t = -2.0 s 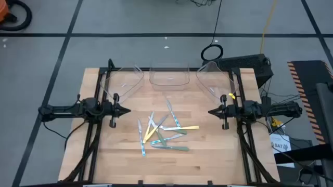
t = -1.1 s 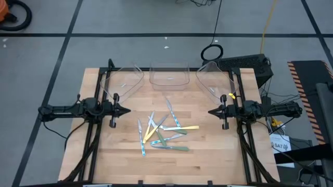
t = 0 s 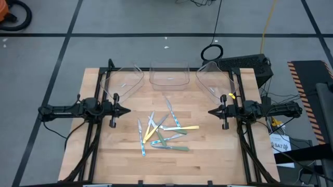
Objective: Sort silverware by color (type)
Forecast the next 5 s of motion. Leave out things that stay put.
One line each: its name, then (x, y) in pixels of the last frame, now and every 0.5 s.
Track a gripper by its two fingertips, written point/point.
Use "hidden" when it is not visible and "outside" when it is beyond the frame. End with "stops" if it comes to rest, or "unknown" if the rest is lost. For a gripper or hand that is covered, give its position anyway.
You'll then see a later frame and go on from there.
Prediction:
robot's left gripper: (131, 111)/(131, 111) (131, 111)/(131, 111) (131, 111)/(131, 111) (131, 111)/(131, 111) (131, 111)/(131, 111) (131, 111)/(131, 111) (131, 111)/(131, 111) (130, 111)/(130, 111) (127, 108)/(127, 108) (138, 122)/(138, 122) (146, 125)/(146, 126)
robot's right gripper: (207, 113)/(207, 113) (207, 113)/(207, 113) (207, 113)/(207, 113) (207, 113)/(207, 113) (211, 109)/(211, 109) (203, 107)/(203, 107) (196, 113)/(196, 113) (191, 121)/(191, 121) (190, 125)/(190, 125) (191, 130)/(191, 129) (191, 130)/(192, 126)

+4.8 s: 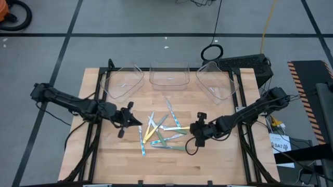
yellow-handled knife: (181, 128) (181, 128) (181, 128) (181, 128) (182, 127) (182, 124) (182, 118) (182, 115) (182, 112) (182, 107) (184, 92)
robot's left gripper: (143, 125)/(143, 125) (148, 123)/(147, 126) (149, 122)/(148, 127) (149, 122)/(148, 127) (149, 122)/(148, 127) (149, 122)/(148, 127) (150, 121)/(149, 126) (150, 120)/(149, 125) (151, 116)/(150, 121) stops
robot's right gripper: (191, 130)/(192, 127) (190, 130)/(191, 124) (190, 130)/(191, 123) (193, 129)/(193, 126) (192, 128)/(193, 126) (191, 127)/(191, 124) (190, 122)/(190, 119) (190, 113)/(191, 111) (190, 112)/(191, 110) (191, 108)/(192, 105) (195, 89)/(197, 87)

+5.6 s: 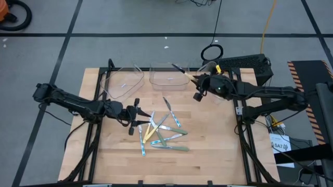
yellow-handled knife: (186, 73) (184, 72) (170, 68) (167, 71) (168, 72) (168, 73) (171, 80) stops
robot's left gripper: (152, 117)/(151, 122) (155, 119)/(154, 124) (156, 118)/(155, 123) (155, 118)/(155, 123) (155, 118)/(155, 123) (155, 118)/(155, 123) (155, 118)/(155, 123) (152, 117)/(152, 122) (151, 121)/(151, 129) (150, 125)/(150, 134) (146, 128)/(147, 137)
robot's right gripper: (192, 79)/(193, 77) (192, 80)/(194, 78) (175, 72)/(176, 70) (176, 75)/(177, 73) (177, 75)/(178, 73) (178, 76)/(178, 74) (178, 76)/(179, 73) (176, 100)/(177, 96) (181, 128)/(181, 124) stops

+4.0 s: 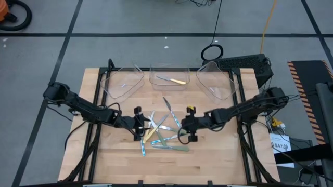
yellow-handled knife: (156, 128) (156, 128) (156, 128) (156, 127) (156, 125) (158, 125) (162, 128) (161, 125) (152, 110) (156, 121) (164, 125)
robot's left gripper: (151, 121)/(151, 129) (150, 125)/(150, 134) (146, 128)/(147, 137) (149, 130)/(150, 139) (150, 129)/(152, 138) (150, 129)/(152, 134) (150, 131)/(151, 132) (154, 128)/(154, 130) (149, 110)/(150, 112) (155, 119)/(155, 122) (169, 129)/(169, 131)

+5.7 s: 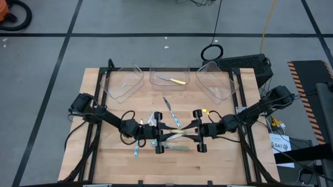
yellow-handled knife: (175, 131) (176, 130) (177, 129) (177, 126) (178, 124) (179, 123) (180, 124) (181, 126) stops
robot's left gripper: (177, 130)/(177, 133) (178, 130)/(178, 133) (179, 127)/(180, 130) (178, 120)/(179, 131) (170, 119)/(171, 131) (167, 114)/(168, 125) (166, 113)/(168, 124) (170, 114)/(170, 125) (170, 118)/(170, 123) (170, 122)/(170, 122) (169, 123)/(169, 123)
robot's right gripper: (182, 135)/(181, 130) (178, 135)/(177, 130) (176, 130)/(176, 128) (178, 127)/(178, 125) (175, 121)/(175, 119) (179, 124)/(179, 123) (184, 127)/(184, 125) (183, 129)/(184, 128) (183, 129)/(183, 127) (182, 126)/(183, 125) (182, 126)/(182, 124)

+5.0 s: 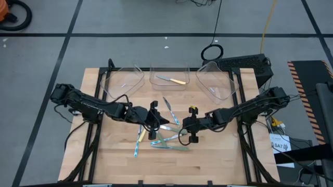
yellow-handled knife: (182, 127) (181, 127) (176, 122) (172, 121) (173, 123) (174, 122) (174, 122) (174, 121) (173, 106) (172, 89) (171, 75)
robot's left gripper: (169, 123)/(169, 123) (168, 124)/(168, 124) (160, 118)/(160, 118) (155, 119)/(155, 119) (156, 120)/(156, 120) (155, 118)/(155, 118) (155, 118)/(155, 118) (156, 119)/(156, 121) (146, 104)/(147, 112) (145, 111)/(147, 118) (146, 117)/(147, 124)
robot's right gripper: (182, 126)/(182, 124) (182, 127)/(182, 122) (184, 121)/(184, 114) (189, 122)/(190, 115) (187, 122)/(188, 115) (188, 126)/(189, 119) (188, 127)/(189, 121) (189, 122)/(189, 120) (188, 113)/(189, 111) (185, 86)/(185, 84) (183, 77)/(184, 76)

